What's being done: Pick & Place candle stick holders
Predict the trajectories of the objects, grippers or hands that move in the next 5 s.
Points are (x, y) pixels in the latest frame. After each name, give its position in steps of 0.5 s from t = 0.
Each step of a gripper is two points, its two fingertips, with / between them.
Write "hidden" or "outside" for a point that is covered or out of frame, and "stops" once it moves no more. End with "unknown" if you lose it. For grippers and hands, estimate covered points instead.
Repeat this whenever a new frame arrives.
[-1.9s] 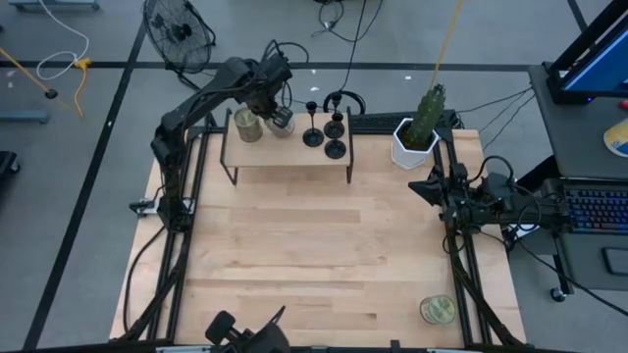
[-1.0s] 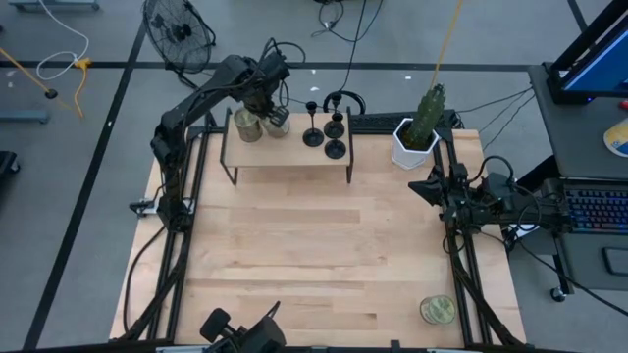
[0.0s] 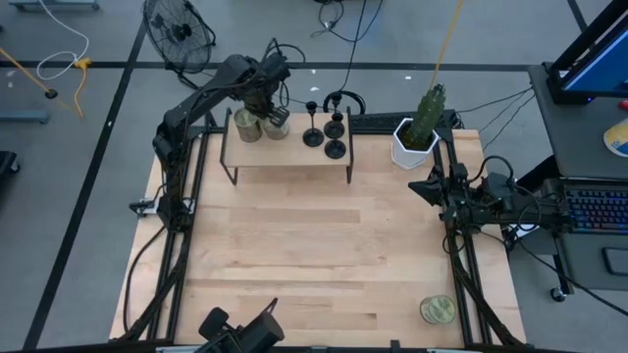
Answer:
robot's left gripper: (263, 114)/(263, 114) (262, 115)/(262, 116) (261, 114)/(262, 115) (263, 114)/(264, 114) (259, 109)/(263, 110) (267, 104)/(271, 105) (263, 143)/(267, 146) (279, 184)/(282, 188) (255, 201)/(256, 204) (230, 196)/(230, 200) (225, 191)/(225, 194)
robot's right gripper: (409, 185)/(409, 185) (409, 185)/(409, 185) (409, 185)/(409, 185) (409, 185)/(409, 185) (409, 185)/(409, 185) (409, 185)/(409, 185) (409, 185)/(409, 185) (409, 195)/(409, 195) (405, 203)/(404, 201) (407, 200)/(405, 198) (410, 200)/(408, 198)

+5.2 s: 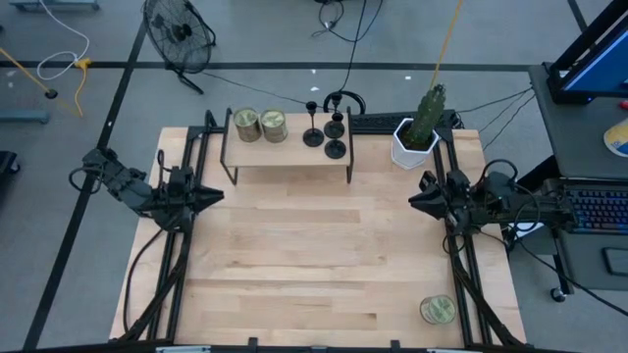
robot's left gripper: (225, 193)/(225, 197) (224, 202)/(223, 205) (218, 199)/(217, 203) (225, 210)/(224, 214) (225, 210)/(224, 214) (225, 210)/(224, 215) (224, 214)/(223, 218) stops
robot's right gripper: (411, 204)/(409, 201) (409, 214)/(406, 210) (411, 227)/(407, 222) (431, 250)/(427, 245) (458, 280)/(455, 276) (456, 289)/(457, 284) (447, 293)/(449, 288) (450, 297)/(453, 291) (455, 292)/(457, 285) (456, 299)/(456, 291) (454, 306)/(452, 299)

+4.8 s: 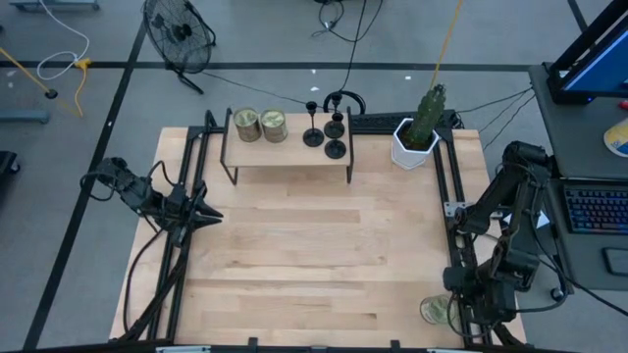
green candle in glass jar: (438, 310) (438, 310) (438, 310) (438, 310) (439, 310) (439, 311) (442, 314) (442, 315) (442, 317) (441, 315) (421, 293)
robot's right gripper: (456, 299)/(455, 292) (453, 306)/(453, 299) (455, 307)/(455, 301) (451, 301)/(452, 295) (449, 306)/(450, 300) (449, 305)/(450, 301) (449, 305)/(450, 303) (449, 305)/(450, 303) (449, 305)/(450, 303) (450, 304)/(450, 304) (431, 286)/(431, 286)

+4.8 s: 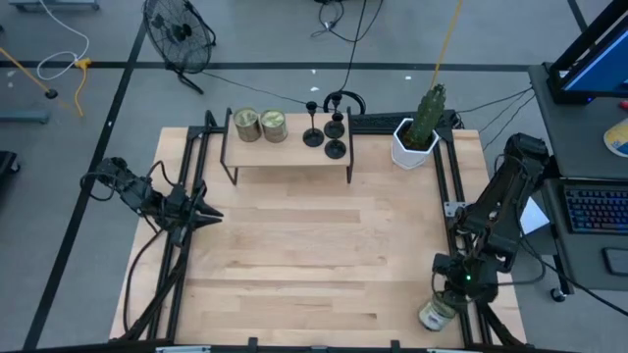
green candle in glass jar: (438, 311) (396, 265) (355, 231) (317, 208) (287, 192) (275, 183) (289, 188) (306, 202) (318, 216) (322, 226) (321, 226)
robot's left gripper: (224, 217)/(222, 221) (218, 187)/(217, 191) (213, 183)/(212, 186) (206, 176)/(205, 179) (206, 176)/(204, 178) (224, 179)/(223, 182) (246, 182)/(247, 186) (283, 199)/(285, 204) (304, 213)/(305, 218) (315, 224)/(315, 229) (308, 228)/(307, 232)
robot's right gripper: (446, 299)/(446, 298) (404, 251)/(404, 251) (360, 218)/(360, 218) (322, 195)/(322, 195) (286, 177)/(286, 177) (285, 167)/(285, 167) (297, 172)/(297, 172) (311, 188)/(311, 188) (321, 202)/(321, 202) (325, 210)/(325, 210) (330, 219)/(330, 219)

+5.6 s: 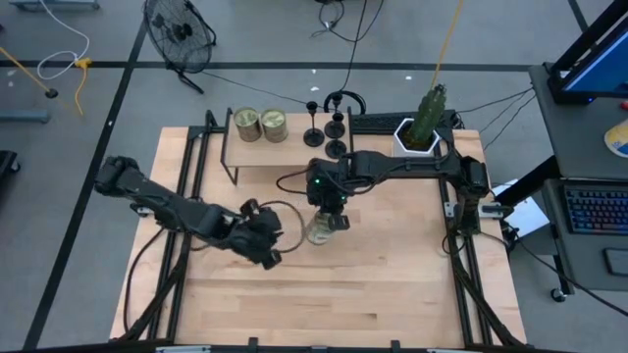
green candle in glass jar: (321, 227) (314, 229) (313, 228) (313, 227) (314, 227) (314, 229) (315, 232) (315, 235) (315, 236) (318, 235) (332, 241)
robot's left gripper: (283, 229)/(285, 233) (291, 226)/(293, 229) (294, 217)/(300, 227) (297, 219)/(303, 239) (297, 217)/(304, 239) (304, 221)/(309, 244) (312, 221)/(316, 242) (316, 223)/(319, 242) (316, 222)/(320, 239) (314, 224)/(319, 240) (313, 226)/(317, 241)
robot's right gripper: (322, 212)/(322, 212) (316, 214)/(316, 214) (315, 211)/(315, 211) (315, 212)/(315, 212) (315, 212)/(315, 212) (313, 214)/(313, 214) (311, 218)/(311, 218) stops

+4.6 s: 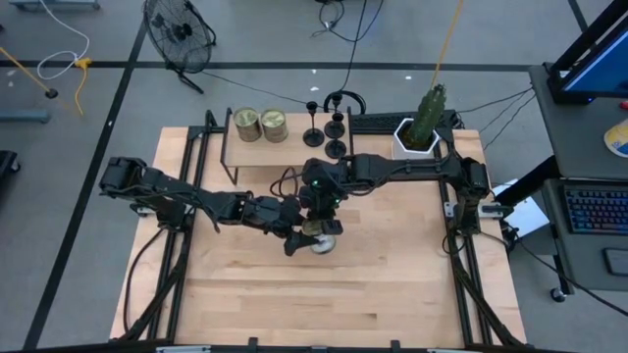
green candle in glass jar: (319, 234) (336, 242) (368, 244) (394, 245) (394, 245) (394, 245) (394, 245) (395, 244) (393, 241) (373, 238) (351, 239)
robot's right gripper: (310, 220)/(309, 217) (311, 221)/(309, 215) (317, 216)/(316, 209) (350, 216)/(351, 210) (401, 217)/(402, 211) (411, 233)/(414, 225) (403, 235)/(407, 227) (403, 234)/(407, 226) (404, 230)/(404, 230) (381, 221)/(382, 221) (354, 224)/(354, 224)

